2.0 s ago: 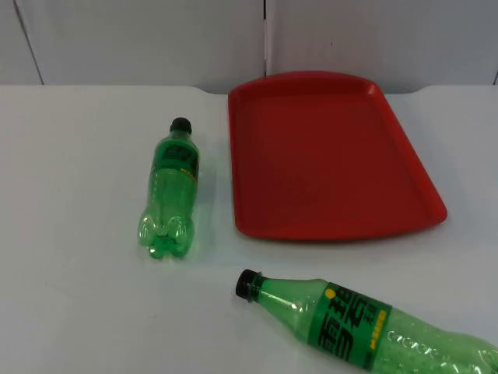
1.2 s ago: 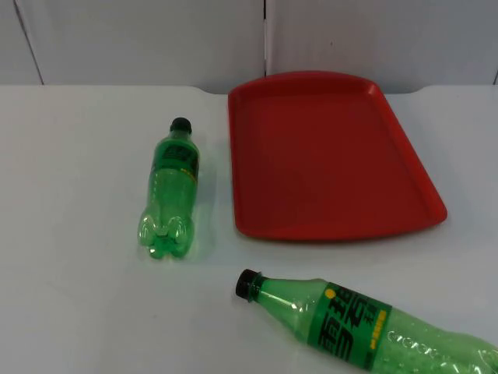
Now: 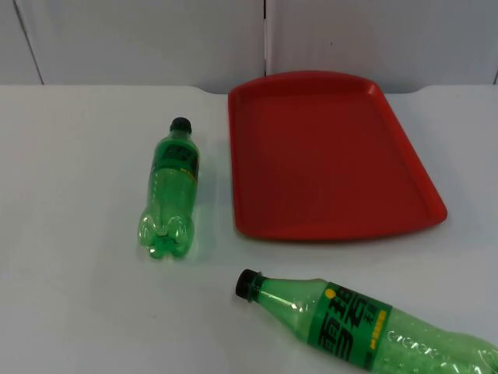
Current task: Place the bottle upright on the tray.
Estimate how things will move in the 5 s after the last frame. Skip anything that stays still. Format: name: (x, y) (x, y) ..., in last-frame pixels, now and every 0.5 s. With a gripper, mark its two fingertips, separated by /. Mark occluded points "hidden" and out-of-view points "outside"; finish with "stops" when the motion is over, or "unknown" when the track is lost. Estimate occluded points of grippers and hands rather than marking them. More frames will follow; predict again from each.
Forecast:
green plastic soda bottle: (172, 189) (172, 189) (172, 189) (172, 189) (172, 189) (172, 189) (172, 189) (172, 189) (172, 189) (170, 185) (166, 135)
robot's left gripper: outside outside outside/(4, 12) (7, 9)/outside (67, 52)/(135, 40) (102, 107)/(168, 94) (131, 136)/(195, 133) (141, 171)/(203, 166) (151, 185)/(210, 179) (165, 188)/(195, 185) (164, 146)/(195, 143)

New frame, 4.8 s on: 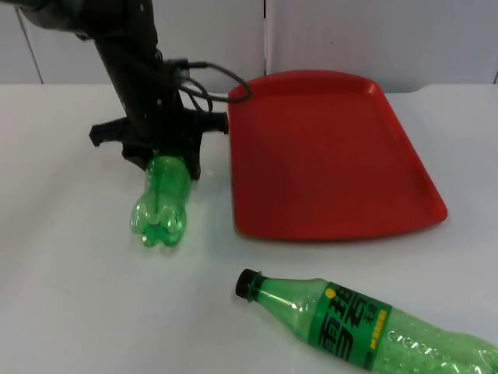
green plastic soda bottle: (167, 175) (164, 76) hidden hidden (93, 0) (102, 0) (140, 0) (201, 6) (253, 23) (285, 52) (298, 74)
robot's left gripper: (165, 176)/(195, 173) (160, 65)/(193, 59) outside outside outside outside outside outside outside (299, 30)/(323, 42) (299, 53)/(323, 65)

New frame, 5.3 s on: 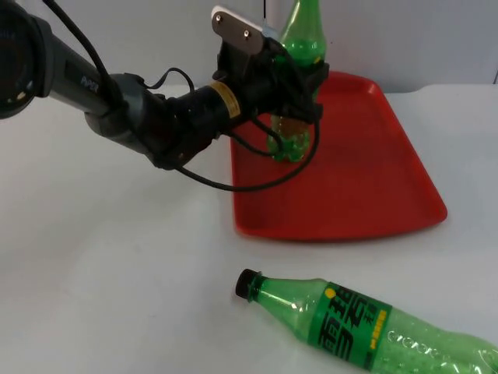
robot's left gripper: (299, 57)/(323, 69) (296, 59)/(328, 75) (294, 60)/(330, 76) (292, 60)/(337, 82) (287, 60)/(330, 85) (269, 71)/(312, 96) (227, 81)/(272, 107) (173, 38)/(230, 62) outside outside outside

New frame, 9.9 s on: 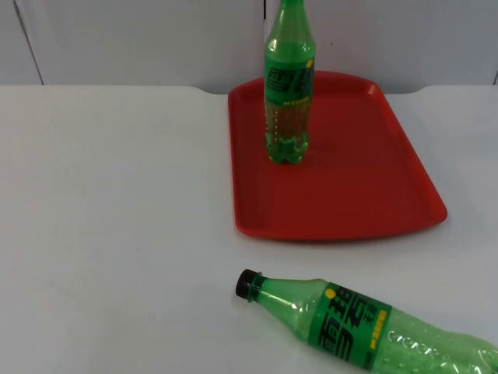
robot's right gripper: outside outside outside (493, 99)/outside (349, 163)/(394, 116) (326, 234)/(367, 177) (308, 304)/(347, 241) (300, 336)/(335, 273) (304, 356)/(335, 296) (317, 347)/(334, 309) (317, 346)/(334, 308)

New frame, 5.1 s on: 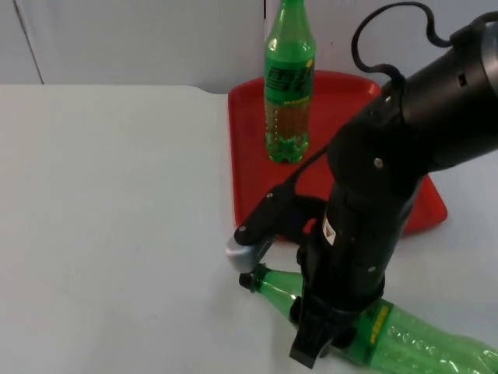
green plastic soda bottle: (377, 332) (312, 226) (336, 16) (447, 8) (487, 0) (478, 18) (429, 38) (396, 59) (389, 78) (386, 84) (385, 84)
robot's right gripper: (316, 345)/(334, 308) (255, 226)/(283, 196) outside outside outside outside outside (373, 32)/(408, 28) (369, 60)/(402, 57) (369, 60)/(403, 55) (364, 61)/(409, 55)

